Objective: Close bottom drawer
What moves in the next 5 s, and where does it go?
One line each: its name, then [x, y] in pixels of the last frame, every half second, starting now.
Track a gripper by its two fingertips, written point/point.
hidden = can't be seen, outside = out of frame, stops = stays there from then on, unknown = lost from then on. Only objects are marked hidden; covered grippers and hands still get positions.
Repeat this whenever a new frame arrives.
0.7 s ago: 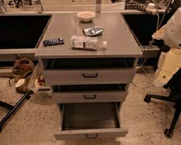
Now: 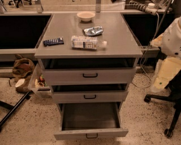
robot gripper with yellow fingers: [151, 43]/[154, 90] [142, 61]/[146, 106] [134, 78]/[138, 122] [124, 92]/[128, 133] [113, 100]/[113, 135] [105, 107]/[103, 138] [103, 113]/[101, 141] [100, 120]/[99, 144] [100, 127]/[99, 144] [101, 132]/[99, 144] [100, 132]/[99, 144]

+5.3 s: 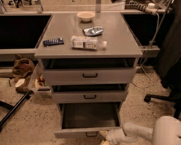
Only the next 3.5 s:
gray drawer with black handle: [91, 120] [91, 117] [91, 114] [90, 111] [90, 109] [90, 107] stops
robot gripper with yellow fingers: [100, 132]/[98, 144] [99, 130]/[97, 144] [97, 128]/[96, 144] [96, 124]/[94, 142] [96, 118]/[93, 135] [95, 111]/[91, 129] [96, 111]/[91, 128] [97, 113]/[92, 129]

